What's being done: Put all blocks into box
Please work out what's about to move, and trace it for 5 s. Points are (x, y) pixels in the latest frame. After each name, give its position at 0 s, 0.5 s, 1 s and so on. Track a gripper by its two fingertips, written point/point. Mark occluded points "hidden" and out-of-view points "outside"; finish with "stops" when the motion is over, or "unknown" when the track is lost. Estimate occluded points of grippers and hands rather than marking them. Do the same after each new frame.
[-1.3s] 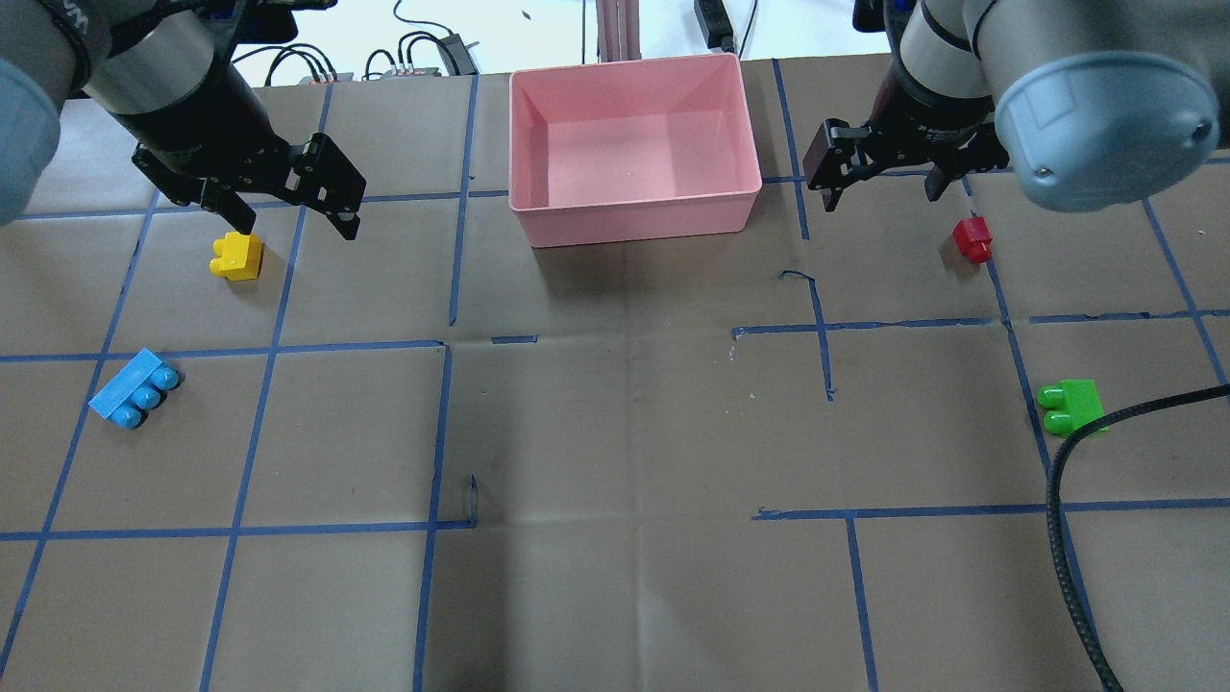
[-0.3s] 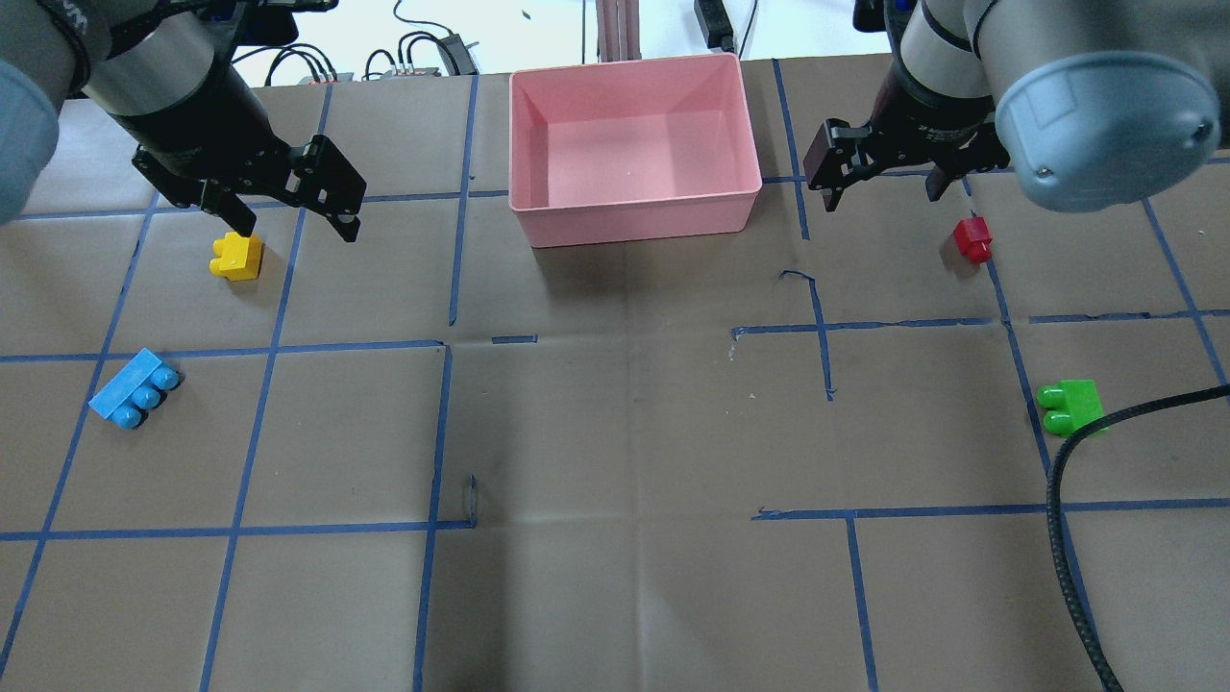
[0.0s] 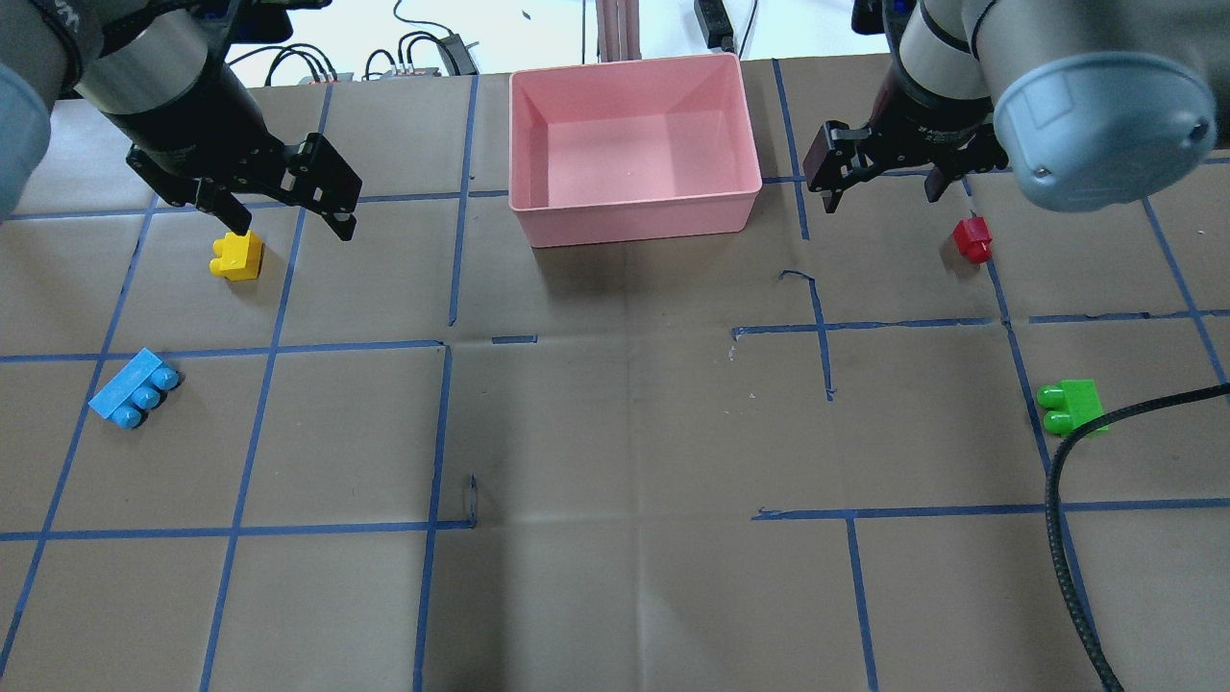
robot's left gripper: (250, 228)/(345, 231) (122, 228)/(216, 225) outside/(57, 265) outside/(5, 308) (23, 291)/(48, 337) (62, 308)/(97, 349) (94, 346)/(133, 383) (108, 360)/(148, 393) (127, 364)/(167, 396) (138, 367)/(175, 397) (140, 368)/(168, 391)
robot's right gripper: (832, 205)/(925, 196) (893, 203)/(984, 186) (1037, 223)/(1126, 200) (1085, 286)/(1165, 266) (1063, 348)/(1134, 330) (1062, 380)/(1133, 367) (1067, 409)/(1139, 402) (1063, 408)/(1137, 404) (1053, 406)/(1126, 402) (1044, 406)/(1116, 403) (1036, 410)/(1107, 407)

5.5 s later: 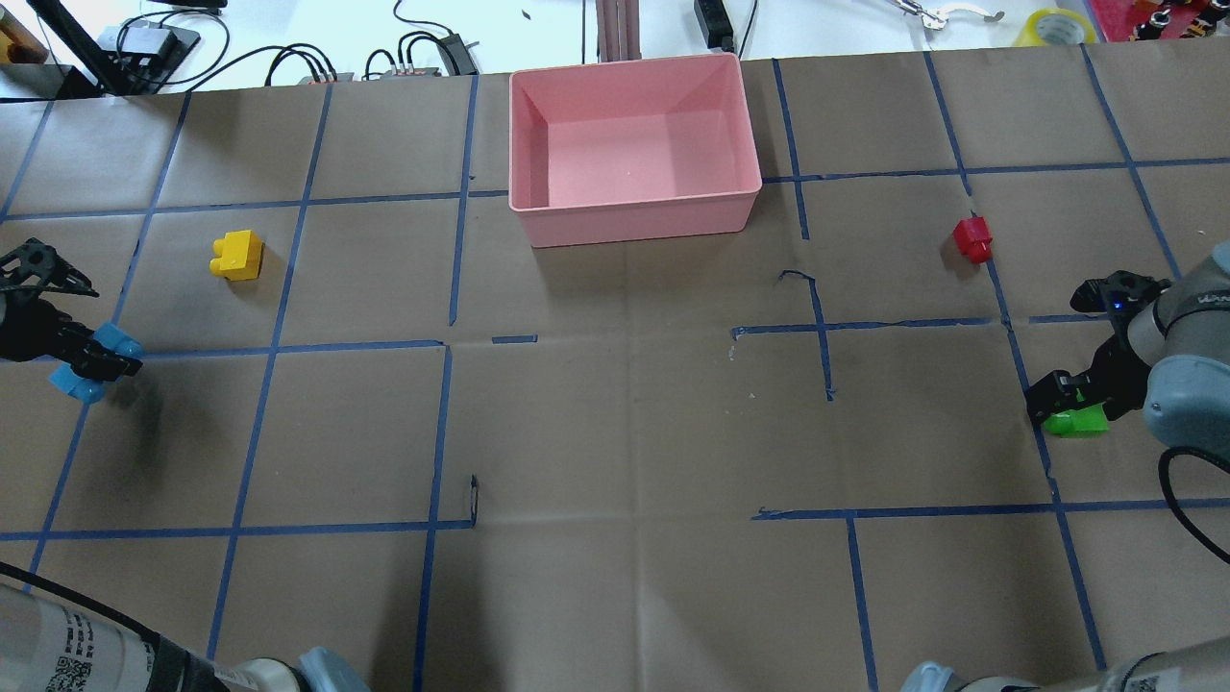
blue block: (96, 361) (50, 268) (154, 184) (334, 129) (478, 100) (539, 133) (601, 166) stops
green block: (1072, 408) (1072, 408) (1080, 402) (1100, 353) (1104, 292) (1070, 202) (1035, 112) (868, 86) (716, 73) (655, 110) (677, 181)
robot's left gripper: (111, 345)/(139, 367) (72, 256)/(102, 277) (165, 168)/(202, 183) (313, 108)/(359, 109) (490, 80)/(536, 68) (553, 100)/(596, 88) (535, 95)/(592, 81) (416, 47)/(489, 31) (247, 63)/(321, 48) (123, 106)/(195, 90) (136, 169)/(200, 155)
robot's right gripper: (1035, 418)/(1104, 415) (1041, 420)/(1097, 417) (1049, 412)/(1097, 410) (1067, 377)/(1118, 374) (1083, 291)/(1136, 285) (1075, 189)/(1131, 181) (1000, 111)/(1052, 108) (832, 80)/(878, 83) (671, 69)/(715, 78) (615, 85)/(661, 97) (613, 79)/(679, 95)

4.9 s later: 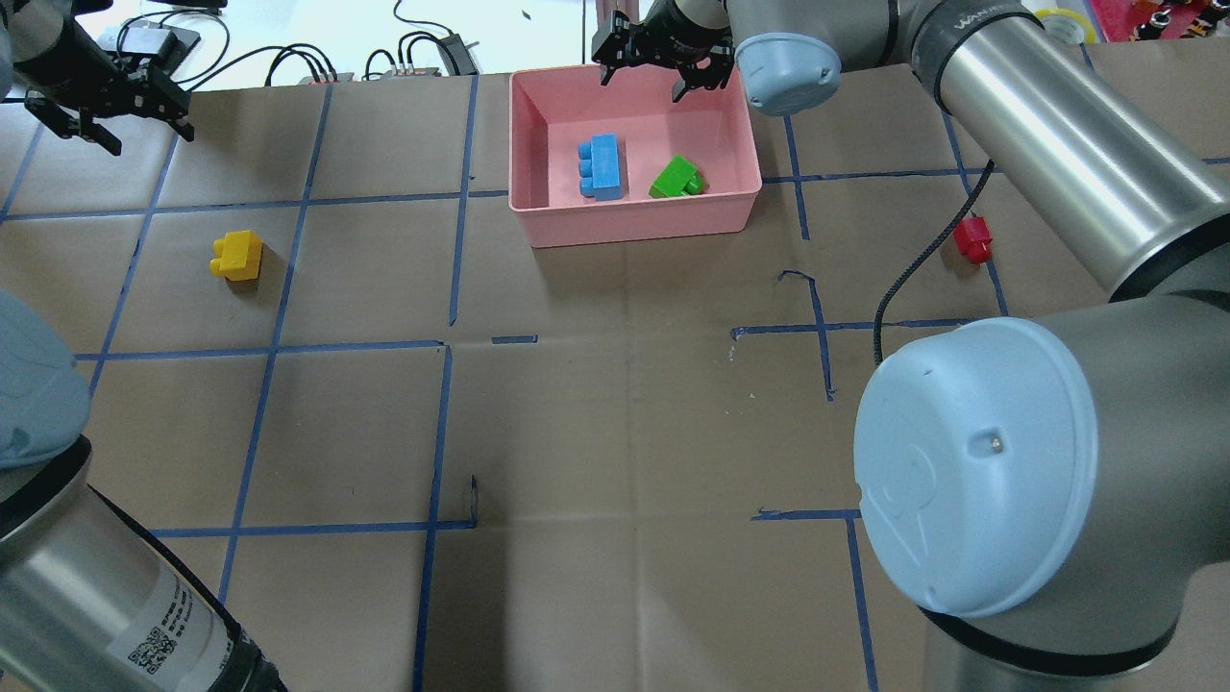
yellow block: (236, 256) (236, 256) (236, 256) (236, 256) (240, 257) (233, 246) (192, 165) (311, 89) (474, 83) (559, 120) (556, 163)
robot's left gripper: (122, 151)/(189, 137) (177, 215)/(238, 205) (205, 250)/(263, 243) (215, 261)/(271, 256) (219, 261)/(268, 257) (219, 252)/(257, 249) (178, 173)/(220, 170) (257, 75)/(303, 71) (470, 84)/(515, 73) (545, 132)/(587, 123) (531, 127)/(586, 115)
robot's right gripper: (608, 80)/(674, 96) (684, 72)/(752, 79) (837, 91)/(911, 79) (928, 150)/(997, 134) (955, 214)/(1021, 203) (962, 247)/(1026, 239) (961, 248)/(1024, 240) (952, 243)/(1014, 236) (938, 239)/(995, 233) (951, 244)/(979, 240) (960, 227)/(984, 224)

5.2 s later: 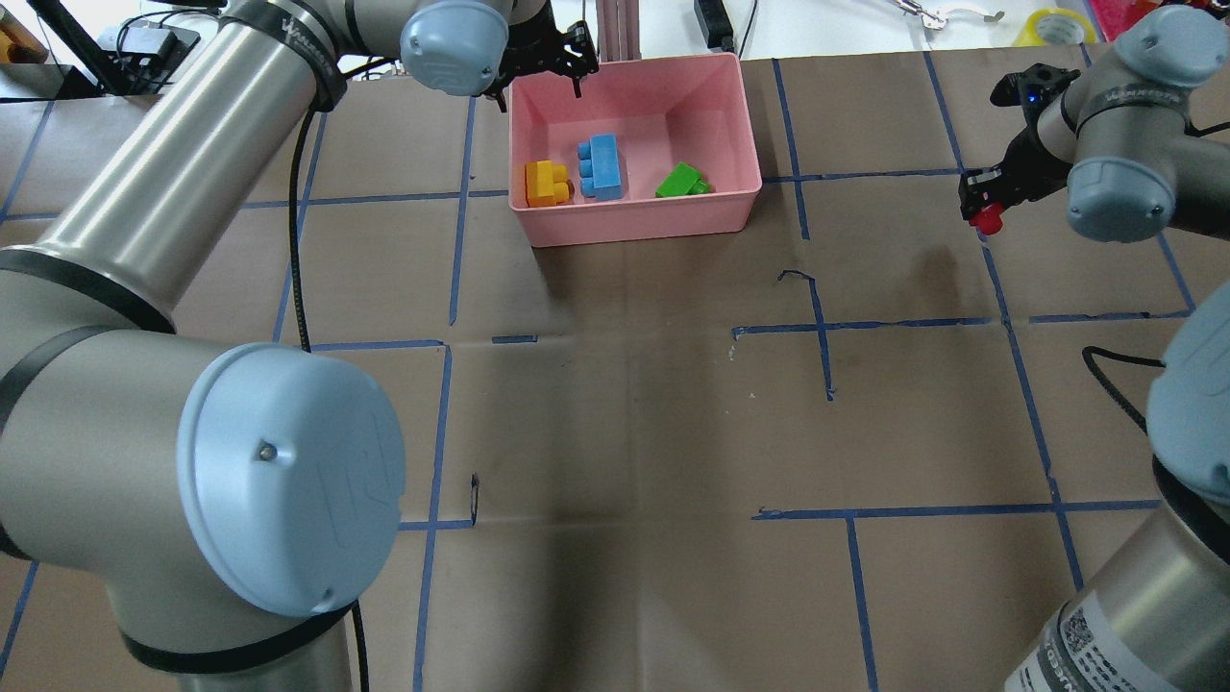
red block: (984, 213) (963, 158) (817, 116) (763, 126) (711, 136) stops
robot's left gripper: (501, 106)/(568, 91) (364, 73)/(442, 66) (296, 125)/(383, 123) (274, 162)/(368, 164) (271, 176)/(366, 177) stops
robot's right gripper: (965, 214)/(989, 212) (939, 163)/(965, 165) (798, 116)/(823, 125) (688, 107)/(710, 117) (664, 108)/(699, 123) (660, 100)/(721, 123) (706, 103)/(773, 116) (785, 136)/(865, 139) (825, 164)/(919, 162) (845, 242)/(940, 238) (831, 240)/(929, 236)

